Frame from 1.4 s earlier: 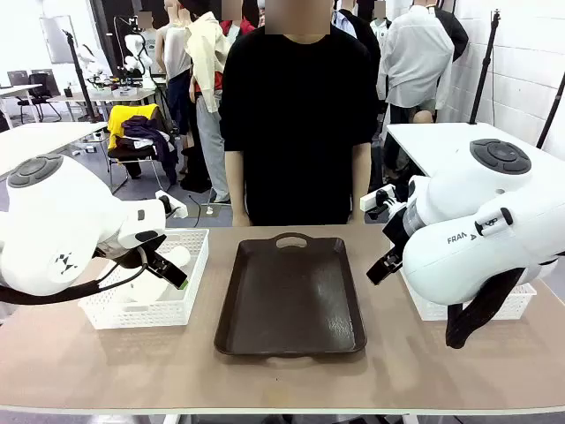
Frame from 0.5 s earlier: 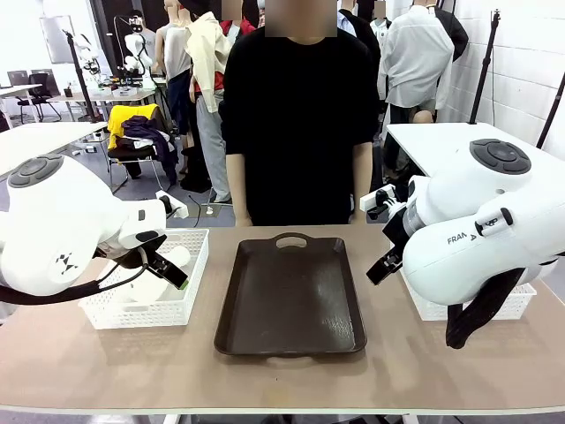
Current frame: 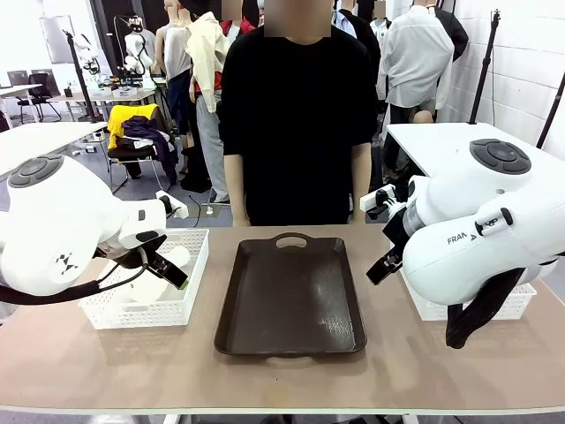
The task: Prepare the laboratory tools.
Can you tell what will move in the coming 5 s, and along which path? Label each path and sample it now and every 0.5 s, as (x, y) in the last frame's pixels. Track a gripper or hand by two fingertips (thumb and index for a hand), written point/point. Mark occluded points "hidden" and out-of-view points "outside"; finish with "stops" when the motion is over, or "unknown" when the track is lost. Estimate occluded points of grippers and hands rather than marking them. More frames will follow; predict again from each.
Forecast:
hand on the left: (249, 232)/(244, 244) (249, 232)/(243, 244) (248, 232)/(243, 244) (248, 232)/(243, 244) (252, 232)/(247, 244) (262, 231)/(256, 243) (265, 230)/(259, 243) (266, 230)/(260, 242) (267, 230)/(261, 242) (264, 230)/(258, 242) (262, 230)/(256, 242)
hand on the right: (349, 227)/(354, 238) (348, 227)/(354, 238) (348, 227)/(353, 238) (348, 227)/(353, 238) (353, 227)/(358, 238) (401, 213)/(410, 215) (415, 206)/(427, 212) (416, 201)/(433, 215) (417, 197)/(436, 217) (412, 195)/(433, 215) (408, 193)/(429, 213)
robot's left gripper: (184, 285)/(156, 268) (177, 259)/(149, 249) (153, 232)/(142, 241) (142, 237)/(146, 261) (135, 230)/(142, 257) (128, 223)/(135, 251) stops
robot's right gripper: (402, 258)/(373, 279) (443, 217)/(409, 228) (466, 212)/(452, 197) (463, 234)/(459, 207) (463, 236)/(461, 206) (466, 234)/(465, 203) (466, 234)/(465, 203) (466, 234)/(465, 203) (466, 234)/(465, 203) (487, 213)/(466, 191) (492, 223)/(453, 217)

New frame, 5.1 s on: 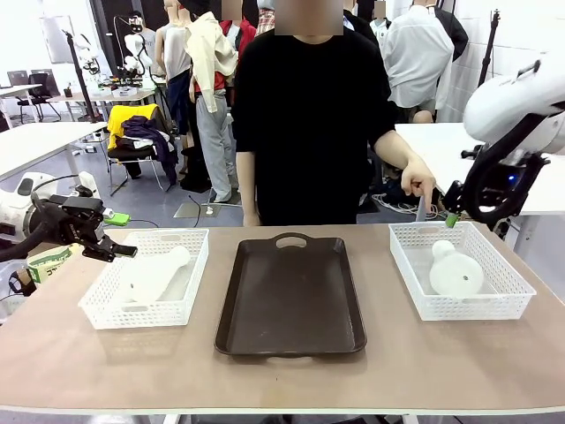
hand on the right: (407, 193)/(428, 213) (408, 192)/(427, 213) (409, 192)/(426, 213) (392, 203)/(399, 216) (367, 219)/(370, 230) (362, 223)/(365, 233) (362, 223)/(367, 234) (361, 224)/(365, 234) (357, 224)/(361, 235) (352, 224)/(357, 235) (351, 224)/(356, 235)
robot's right gripper: (490, 229)/(451, 224) (480, 240)/(442, 236) (482, 237)/(443, 233) (478, 241)/(438, 237) (467, 251)/(429, 247) (463, 252)/(425, 248) (463, 257)/(428, 253) (454, 257)/(432, 254) stops

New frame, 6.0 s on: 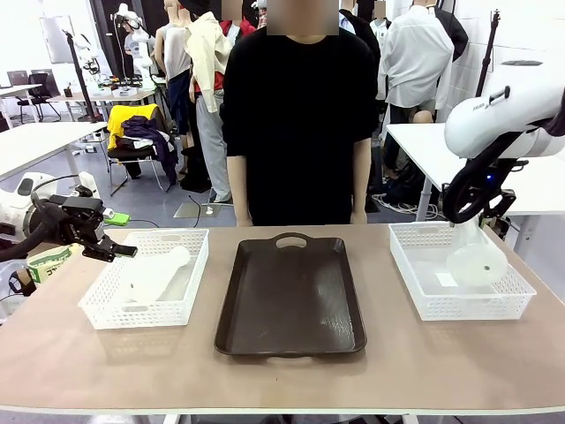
translucent white conical flask: (475, 254) (478, 253) (480, 252) (481, 252) (480, 253) (473, 242) (430, 216) (363, 214) (312, 248) (299, 262) (299, 262)
hand on the left: (252, 232)/(247, 244) (264, 215)/(257, 229) (275, 198)/(266, 214) (286, 195)/(276, 213) (291, 199)/(280, 219) (288, 198)/(276, 219) (284, 199)/(273, 219) (268, 187)/(259, 191) (238, 157)/(228, 125) (244, 124)/(221, 84) (247, 123)/(224, 81)
hand on the right: (351, 224)/(356, 235) (355, 224)/(360, 235) (359, 223)/(364, 234) (364, 223)/(368, 235) (366, 224)/(371, 236) (364, 224)/(369, 236) (361, 224)/(365, 236) (362, 224)/(366, 235) (365, 223)/(369, 234) stops
robot's right gripper: (478, 229)/(453, 225) (480, 222)/(455, 219) (481, 225)/(455, 222) (481, 225)/(455, 222) (481, 225)/(455, 222) (480, 222)/(455, 219) (437, 179)/(413, 176) (349, 186)/(326, 183) (300, 224)/(278, 222) (294, 237)/(272, 235) (293, 236)/(270, 234)

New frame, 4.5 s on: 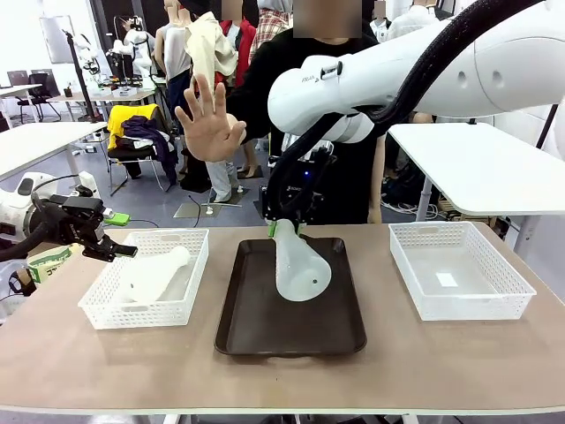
translucent white conical flask: (299, 262) (299, 262) (298, 262) (298, 262) (298, 262) (298, 262) (298, 262) (298, 262) (298, 262) (278, 239) (285, 242)
hand on the left: (244, 124)/(221, 84) (247, 123)/(224, 81) (244, 126)/(224, 82) (238, 139)/(215, 114) (239, 154)/(204, 170) (239, 171)/(198, 195) (204, 193)/(238, 207) (245, 179)/(241, 202) (260, 225)/(253, 236) (258, 227)/(252, 238) (252, 228)/(245, 239)
hand on the right: (368, 223)/(372, 234) (367, 223)/(370, 234) (360, 222)/(365, 233) (358, 222)/(362, 233) (360, 222)/(365, 233) (364, 221)/(368, 233) (365, 221)/(369, 232) (364, 223)/(368, 234) (362, 223)/(366, 235) (356, 223)/(360, 234) (349, 222)/(352, 233)
robot's right gripper: (294, 237)/(272, 235) (293, 236)/(270, 234) (293, 236)/(270, 234) (293, 236)/(270, 234) (293, 236)/(270, 234) (293, 236)/(270, 234) (293, 236)/(270, 234) (293, 236)/(270, 234) (292, 236)/(270, 234) (268, 208)/(250, 206) (272, 209)/(259, 208)

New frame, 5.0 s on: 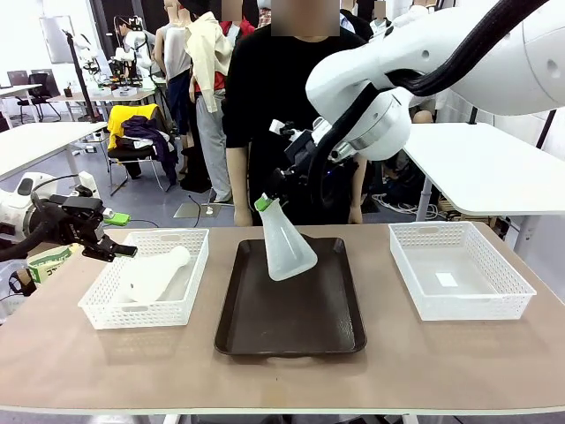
translucent white conical flask: (285, 242) (288, 246) (301, 249) (285, 230) (278, 232) (273, 237) (273, 243) stops
hand on the left: (252, 228)/(245, 239) (245, 225)/(240, 236) (250, 218)/(250, 227) (256, 201)/(262, 210) (259, 190)/(268, 199) (260, 191)/(268, 199) (259, 193)/(267, 202) (257, 197)/(264, 207) (254, 209)/(257, 220) (250, 221)/(249, 232) (249, 227)/(244, 238)
hand on the right: (349, 222)/(352, 233) (339, 218)/(340, 229) (339, 208)/(336, 218) (340, 192)/(332, 202) (340, 186)/(331, 195) (340, 187)/(331, 196) (340, 188)/(331, 197) (339, 192)/(331, 202) (339, 203)/(335, 214) (342, 215)/(342, 225) (346, 221)/(349, 231)
robot's right gripper: (272, 209)/(259, 208) (271, 211)/(258, 210) (282, 221)/(277, 229) (269, 196)/(268, 207) (267, 199)/(266, 210) (259, 207)/(258, 216) (262, 208)/(261, 218) (275, 211)/(272, 225) (287, 215)/(282, 228) stops

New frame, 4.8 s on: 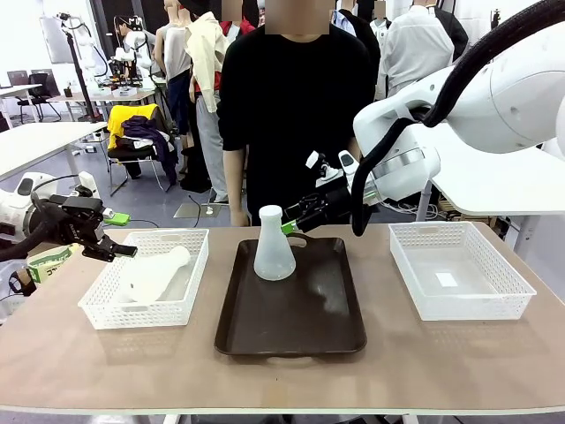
hand on the left: (248, 226)/(243, 238) (250, 228)/(245, 240) (252, 231)/(247, 242) (253, 231)/(248, 243) (254, 231)/(249, 242) (258, 224)/(251, 234) (247, 211)/(238, 217) (218, 194)/(204, 199) (196, 205)/(172, 223) (199, 203)/(174, 220) (202, 200)/(176, 218)
hand on the right: (344, 220)/(347, 231) (348, 222)/(352, 233) (352, 223)/(357, 235) (353, 223)/(358, 235) (355, 223)/(359, 235) (360, 223)/(365, 235) (366, 223)/(370, 235) (370, 223)/(374, 235) (371, 223)/(375, 235) (367, 223)/(371, 235) (363, 223)/(367, 234)
robot's left gripper: (128, 223)/(136, 252) (128, 223)/(136, 252) (128, 223)/(136, 252) (128, 223)/(136, 252) (128, 223)/(136, 252) (128, 223)/(136, 252) (128, 223)/(136, 252) (128, 223)/(136, 252) (128, 223)/(136, 252) (128, 223)/(136, 252) (135, 216)/(138, 240)
robot's right gripper: (286, 216)/(282, 230) (286, 216)/(282, 230) (301, 210)/(296, 223) (377, 196)/(367, 207) (431, 194)/(415, 204) (440, 193)/(423, 202) stops

